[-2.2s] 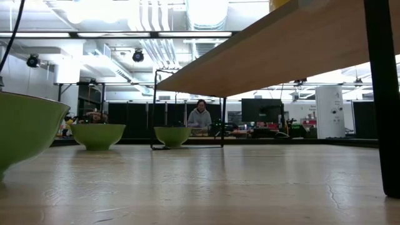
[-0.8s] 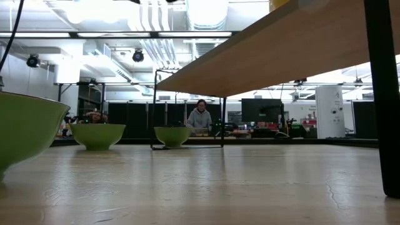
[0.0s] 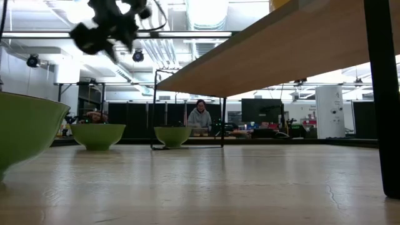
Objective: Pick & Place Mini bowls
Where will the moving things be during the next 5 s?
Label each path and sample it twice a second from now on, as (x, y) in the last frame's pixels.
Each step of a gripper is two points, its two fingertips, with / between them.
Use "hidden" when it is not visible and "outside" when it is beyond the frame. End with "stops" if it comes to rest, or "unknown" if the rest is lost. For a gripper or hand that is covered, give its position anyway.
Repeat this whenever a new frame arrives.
green mini bowl: (97, 136) (97, 136) (97, 136) (101, 135) (120, 118) (143, 67) (165, 16) (200, 12) (206, 35) (208, 52) (210, 53)
robot's left gripper: (116, 64)/(129, 57) (103, 96)/(113, 94) (95, 123)/(103, 124) (96, 134)/(99, 135) (106, 114)/(106, 114) (120, 71)/(120, 71) (154, 24)/(154, 24) (189, 23)/(189, 23) (187, 54)/(187, 54) (193, 65)/(193, 65) (192, 65)/(193, 65)

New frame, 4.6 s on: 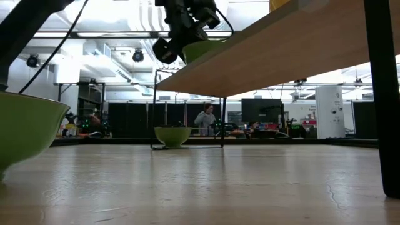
robot's left gripper: (191, 67)/(192, 66) (193, 66)/(193, 66) (194, 67)/(195, 66) (194, 69)/(197, 66) (194, 67)/(199, 62) (189, 54)/(194, 49) (166, 70)/(171, 68) (154, 84)/(159, 83) (148, 108)/(153, 108) (152, 121)/(157, 120) (156, 129)/(162, 127)

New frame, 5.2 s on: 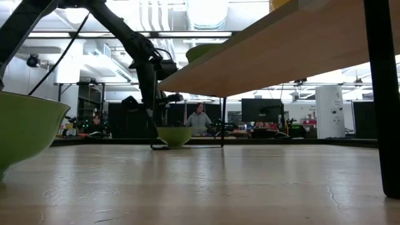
green mini bowl: (174, 136) (177, 136) (173, 136) (172, 134) (176, 136) (177, 136) (179, 98) (183, 52) (197, 14) (207, 11) (212, 26)
robot's left gripper: (158, 128)/(162, 127) (161, 128)/(161, 128) (152, 132)/(153, 132) (151, 134)/(157, 133) (160, 132)/(165, 130) (162, 131)/(162, 131) (163, 99)/(163, 99) (169, 56)/(169, 56) (183, 22)/(183, 22) (190, 25)/(190, 24) (193, 43)/(193, 43)

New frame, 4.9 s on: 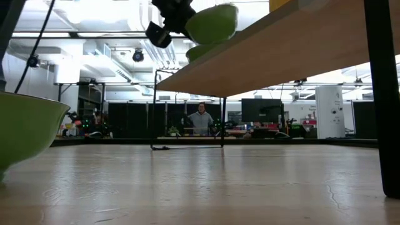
green mini bowl: (212, 24) (211, 34) (211, 43) (211, 50) stops
robot's left gripper: (194, 39)/(194, 39) (195, 52)/(195, 51) (193, 55)/(194, 55) (193, 57)/(193, 57) (191, 58)/(195, 54) (192, 52)/(196, 48) (195, 43)/(199, 39) (193, 50)/(197, 46) (183, 38)/(186, 34) outside (87, 39)/(84, 32)

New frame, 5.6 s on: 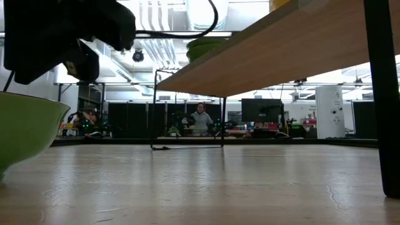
green mini bowl: (19, 133) (19, 133) (19, 133) (21, 132) (29, 126) (35, 101) (57, 22) hidden (205, 5) (211, 25) (212, 38)
robot's left gripper: (20, 76)/(12, 67) (17, 105)/(10, 98) (26, 107)/(19, 100) (29, 120)/(23, 113) (23, 136)/(18, 130) (15, 124)/(14, 123) (87, 30)/(87, 30) outside (194, 24)/(195, 24) (198, 42)/(199, 41) (195, 50)/(195, 50)

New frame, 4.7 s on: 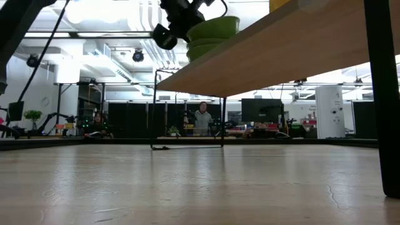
green mini bowl: (213, 33) (212, 42) (211, 46) stops
robot's left gripper: (196, 46)/(196, 46) (194, 54)/(194, 54) (193, 54)/(197, 50) (191, 45)/(198, 37) (194, 44)/(201, 35) (196, 42)/(203, 34) (206, 13)/(206, 13) outside (148, 18)/(148, 18) (131, 18)/(131, 18) (119, 15)/(119, 15)
robot's right gripper: outside outside outside outside outside outside (254, 1)/(254, 1) (269, 0)/(269, 0) (290, 27)/(290, 27) (292, 25)/(292, 25) (298, 41)/(298, 41)

